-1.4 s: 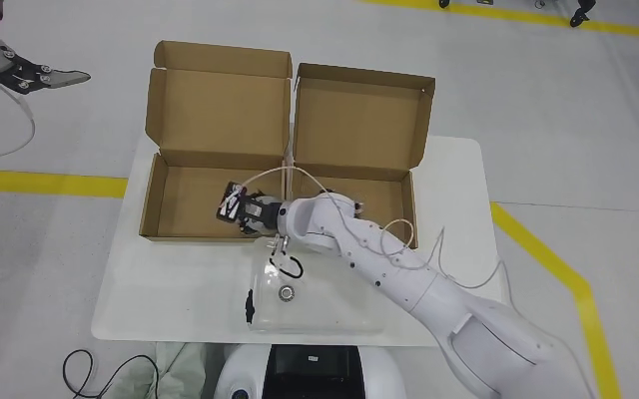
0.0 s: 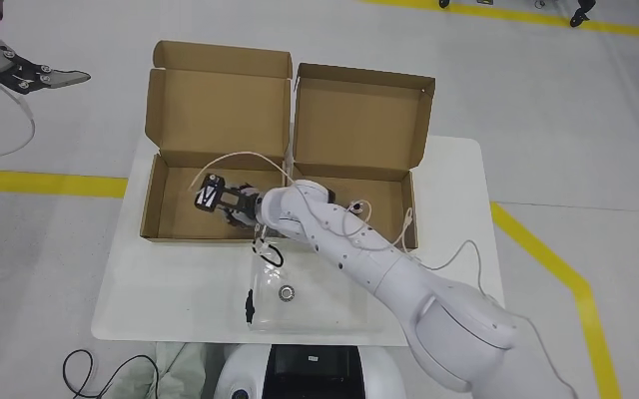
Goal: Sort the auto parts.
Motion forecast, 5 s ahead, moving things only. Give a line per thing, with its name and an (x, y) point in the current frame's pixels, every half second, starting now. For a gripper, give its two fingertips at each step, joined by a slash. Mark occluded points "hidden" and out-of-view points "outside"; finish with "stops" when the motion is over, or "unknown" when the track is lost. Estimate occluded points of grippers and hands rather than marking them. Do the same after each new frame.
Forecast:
small metal roller bearing: (287, 293) hidden hidden hidden hidden (287, 293) (287, 293) (287, 292) (286, 286) (283, 272) (277, 262)
robot's right gripper: (216, 215)/(227, 191) (198, 235)/(207, 203) (242, 271)/(249, 234) (273, 299)/(278, 265) (279, 311)/(282, 277) (280, 312)/(281, 282) (285, 308)/(286, 278) (284, 306)/(285, 280) (286, 282)/(287, 275) (283, 277)/(284, 270) (271, 271)/(274, 264)

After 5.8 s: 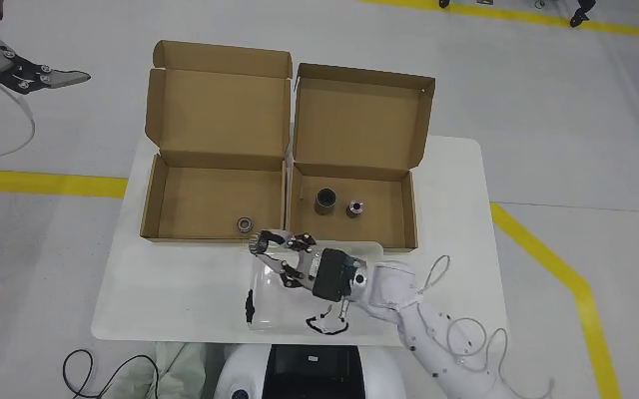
small metal roller bearing: (258, 243) (242, 215) (234, 187) (237, 178) (230, 187) (240, 189) hidden hidden hidden hidden hidden
robot's right gripper: (257, 253)/(260, 244) (242, 228)/(246, 216) (234, 200)/(239, 187) (236, 196)/(241, 181) (228, 200)/(232, 189) (235, 197)/(239, 189) (234, 199)/(238, 192) (240, 199)/(243, 193) (244, 202)/(250, 192) (237, 203)/(248, 184) (220, 204)/(233, 181)

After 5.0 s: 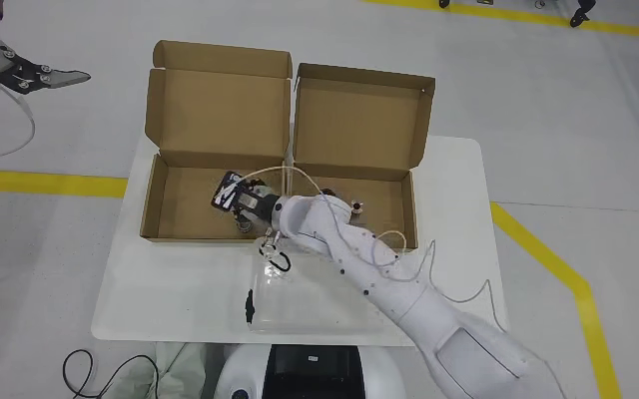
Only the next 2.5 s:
robot's right gripper: (220, 204)/(233, 181) (255, 217)/(274, 188) (295, 233)/(343, 183) (350, 237)/(407, 198) (387, 257)/(451, 225) (415, 276)/(491, 251)

